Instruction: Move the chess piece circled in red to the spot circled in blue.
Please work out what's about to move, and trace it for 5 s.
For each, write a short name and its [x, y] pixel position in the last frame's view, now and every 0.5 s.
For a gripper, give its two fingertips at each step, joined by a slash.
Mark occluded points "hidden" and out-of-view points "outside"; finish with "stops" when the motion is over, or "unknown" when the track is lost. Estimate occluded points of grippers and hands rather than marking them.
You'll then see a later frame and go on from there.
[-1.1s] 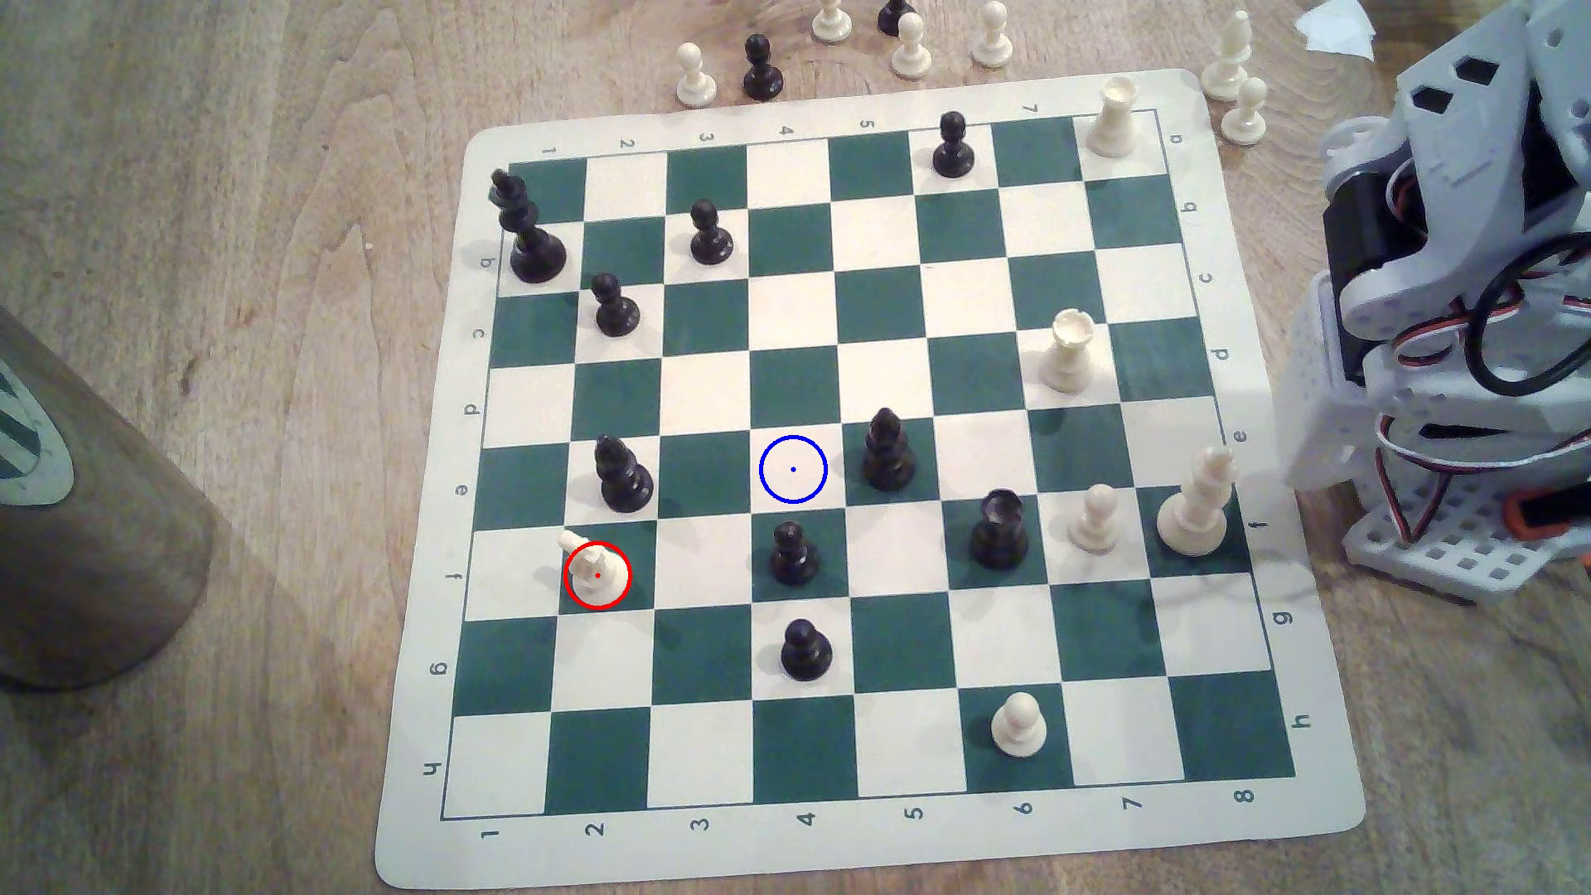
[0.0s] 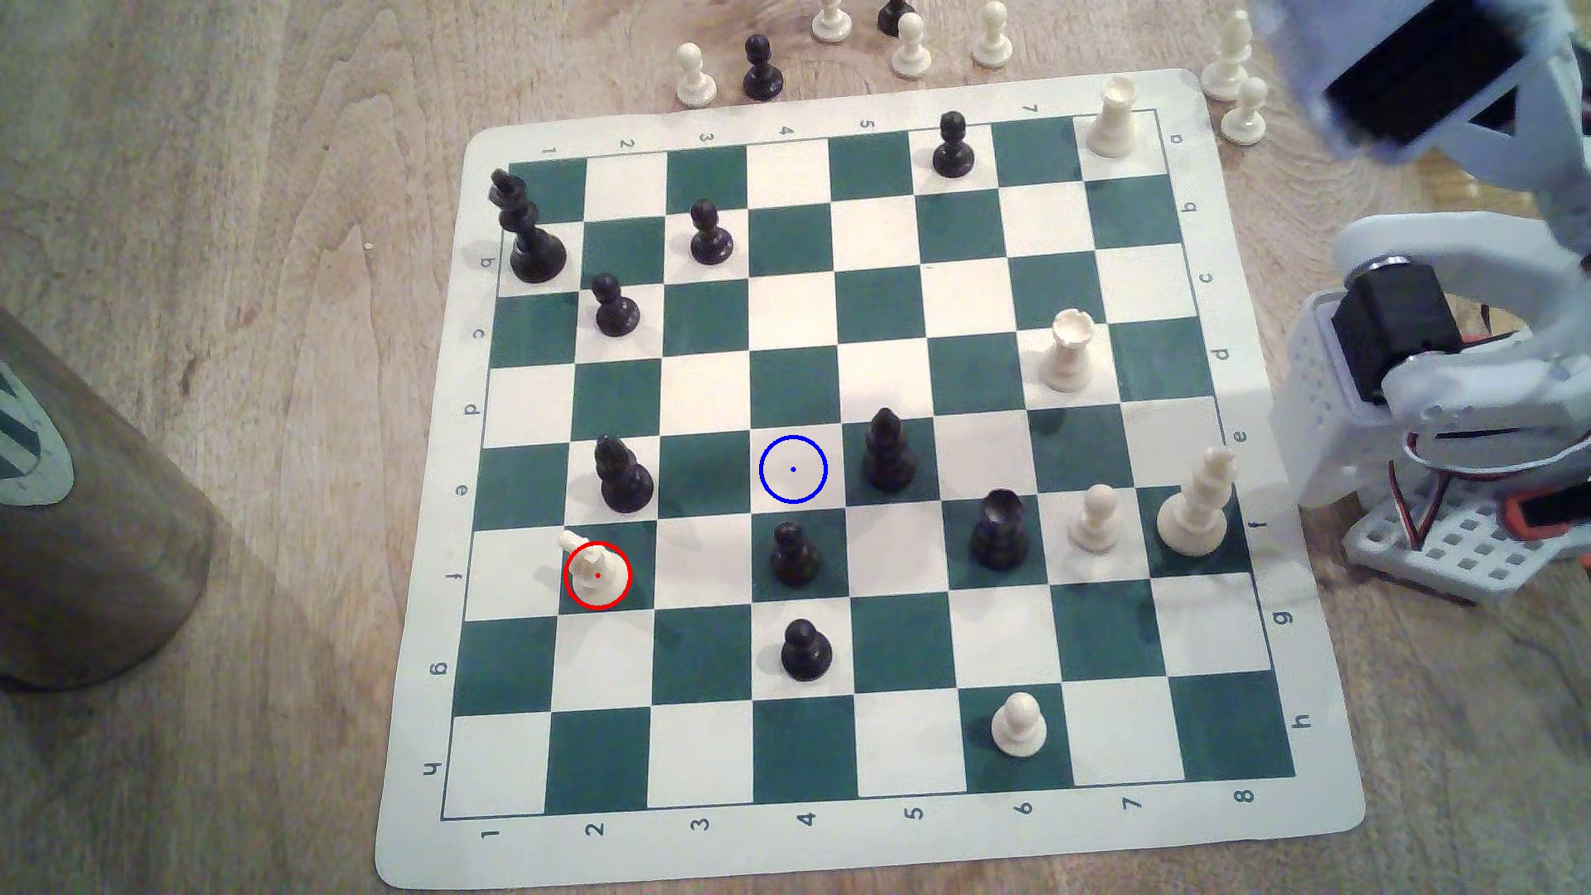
white chess knight: [592, 567] [592, 567] [592, 567] [592, 567] [592, 567] [592, 567] [592, 567] [594, 567] [621, 457] [697, 407] [782, 420]
gripper: outside [682, 362]/[681, 358] [558, 459]/[558, 458] [584, 528]/[592, 490] [580, 567]/[589, 531] [564, 581]/[575, 546] [559, 602]/[568, 574] [561, 601]/[564, 594] [523, 474]/[526, 466] [727, 394]/[729, 387] [755, 440]/[755, 433]

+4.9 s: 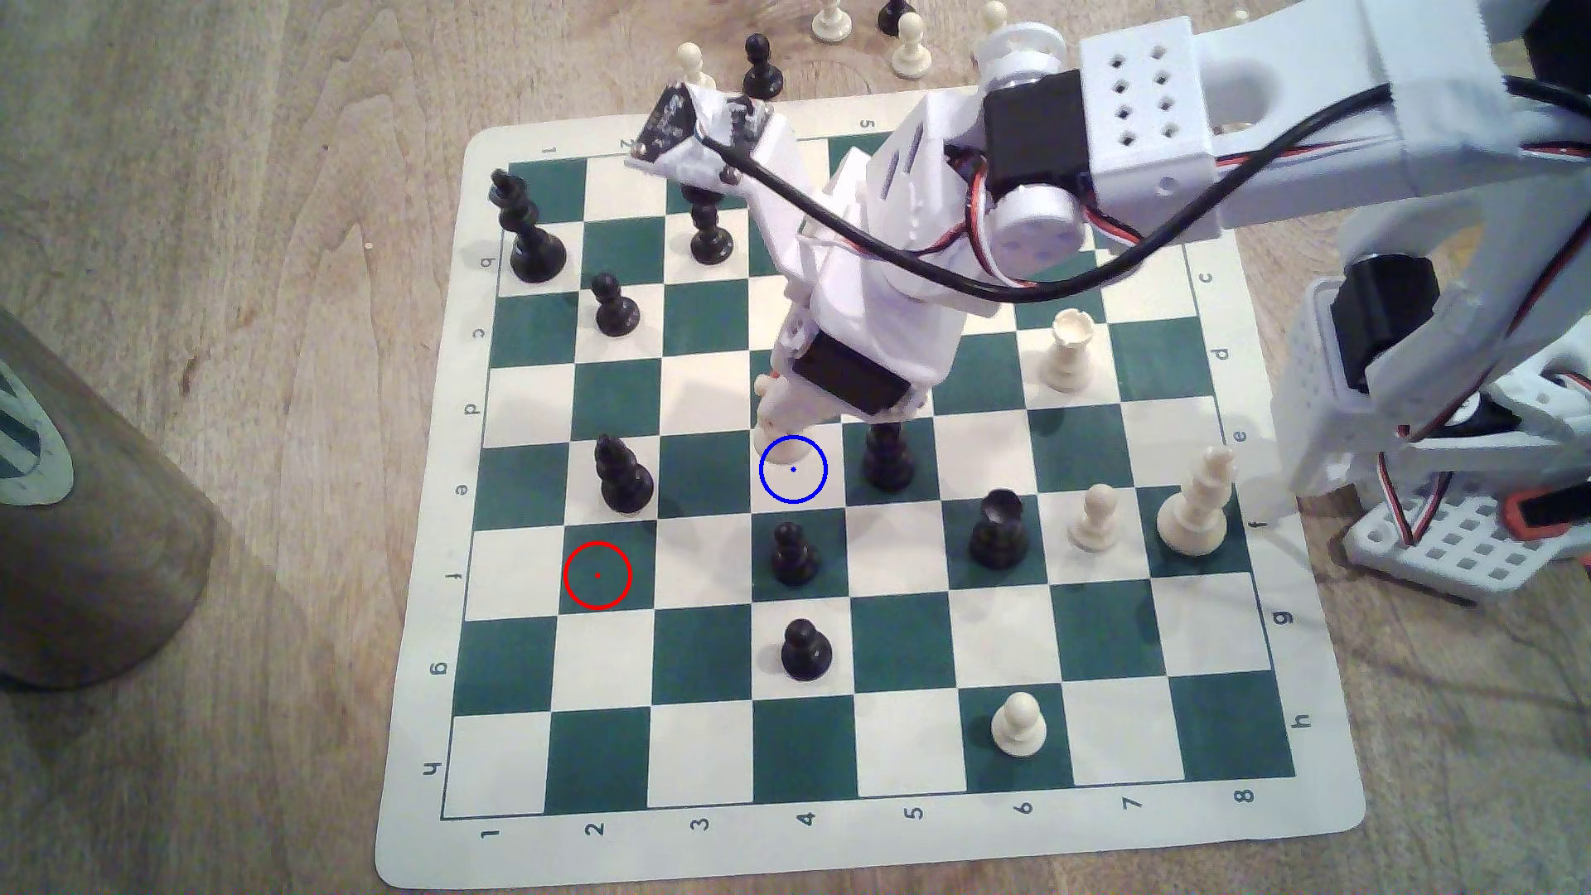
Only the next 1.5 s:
white chess knight: [781, 413] [789, 448] stops
gripper: [749, 438]/[750, 430] [758, 457]/[759, 451] [760, 467]/[762, 460] [763, 477]/[770, 435]

